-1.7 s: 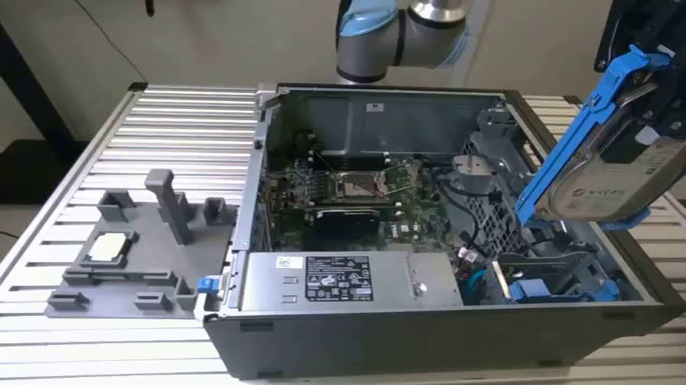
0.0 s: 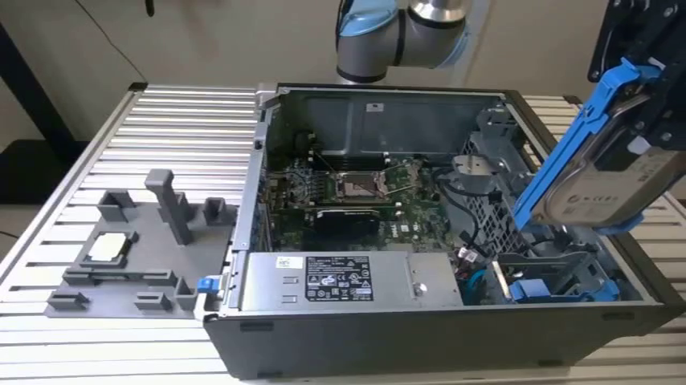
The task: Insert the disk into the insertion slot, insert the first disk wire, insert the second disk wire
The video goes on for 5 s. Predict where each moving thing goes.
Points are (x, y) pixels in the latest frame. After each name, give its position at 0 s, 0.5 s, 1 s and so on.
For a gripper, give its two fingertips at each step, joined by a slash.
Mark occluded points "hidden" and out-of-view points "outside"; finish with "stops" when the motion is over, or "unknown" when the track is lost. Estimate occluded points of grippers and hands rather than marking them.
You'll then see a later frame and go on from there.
hard disk in blue caddy: (611, 153) (608, 158) (605, 163) (603, 168) (600, 173) (597, 179) (594, 186) (590, 192) (587, 199) (584, 204) (582, 210)
gripper: (590, 148)/(607, 167) (586, 153)/(603, 172) (584, 157)/(601, 176) (582, 161)/(598, 180) (578, 167)/(594, 187) (576, 174)/(591, 193) (572, 180)/(587, 199) (569, 186)/(583, 206) (566, 192)/(580, 211) (564, 197)/(578, 216) (564, 202)/(578, 221)

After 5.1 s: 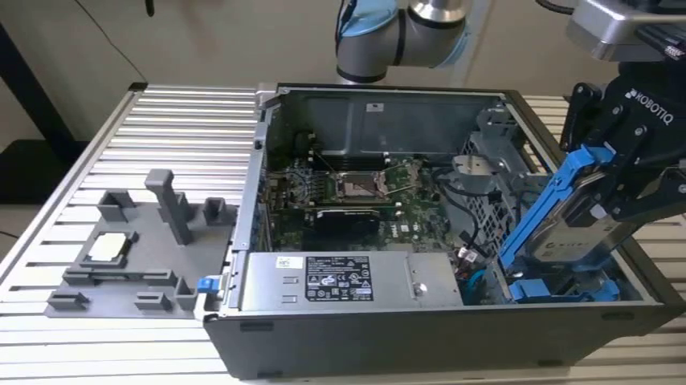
hard disk in blue caddy: (582, 211) (580, 216) (578, 221) (575, 226) (573, 231) (570, 235) (568, 239) (566, 243) (565, 245) (564, 246) (544, 277)
gripper: (564, 203)/(578, 222) (564, 209)/(577, 228) (562, 214)/(575, 233) (558, 219)/(571, 238) (554, 223)/(567, 242) (550, 227)/(562, 246) (546, 231)/(558, 250) (542, 237)/(553, 255) (540, 239)/(552, 258) stops

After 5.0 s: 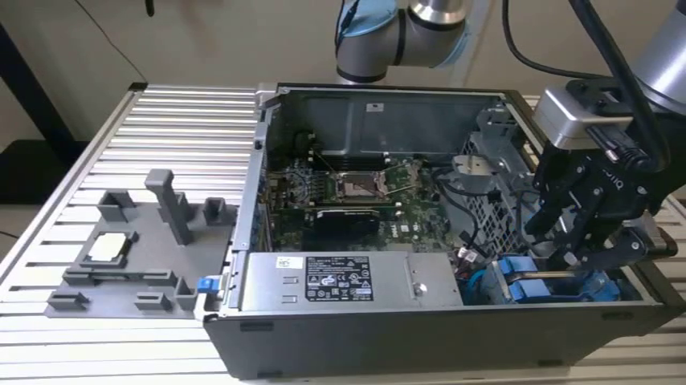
gripper: (538, 235)/(554, 262) (536, 228)/(560, 267) (538, 225)/(562, 265) (544, 216)/(570, 256) (549, 209)/(576, 249) (546, 199)/(570, 239) (544, 186)/(565, 226) (546, 181)/(566, 222) (558, 183)/(579, 224) (568, 185)/(589, 227) (573, 185)/(594, 226)

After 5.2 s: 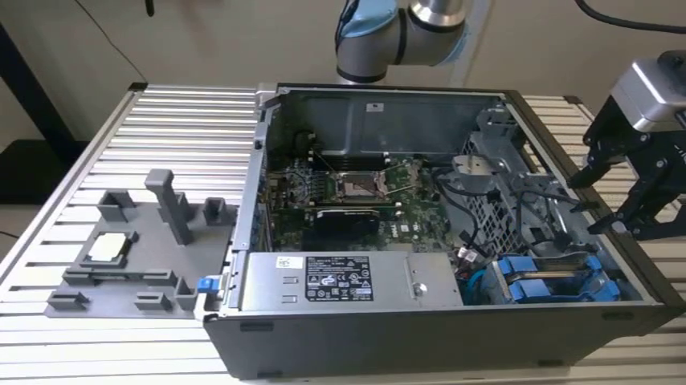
gripper: (577, 185)/(598, 226) (580, 186)/(600, 227) (580, 187)/(600, 228) (580, 189)/(599, 226) (583, 197)/(593, 219) (584, 199)/(592, 217) (586, 204)/(590, 212) (586, 204)/(590, 212) (586, 204)/(590, 212) (588, 210)/(592, 218) (587, 218)/(592, 226)

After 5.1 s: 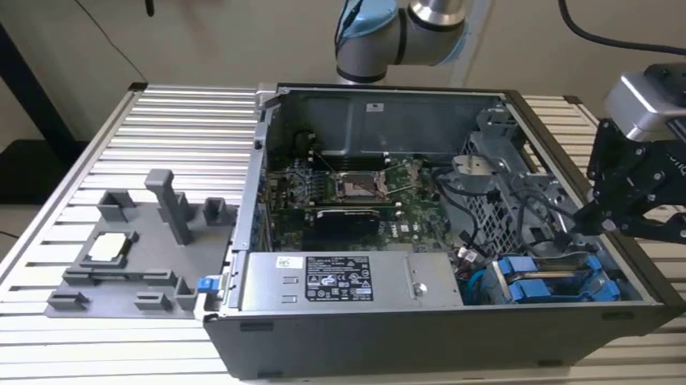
black disk cable with connector: (546, 215) (545, 216) (544, 217) (543, 219) (542, 220) (541, 221) (541, 224) (540, 226) stops
gripper: (586, 220)/(590, 228) (579, 223)/(583, 231) (577, 225)/(582, 233) (577, 228)/(581, 236) (576, 229)/(581, 236) (577, 233)/(582, 240) (577, 237)/(582, 244) (575, 242)/(579, 250) (574, 246)/(579, 253) stops

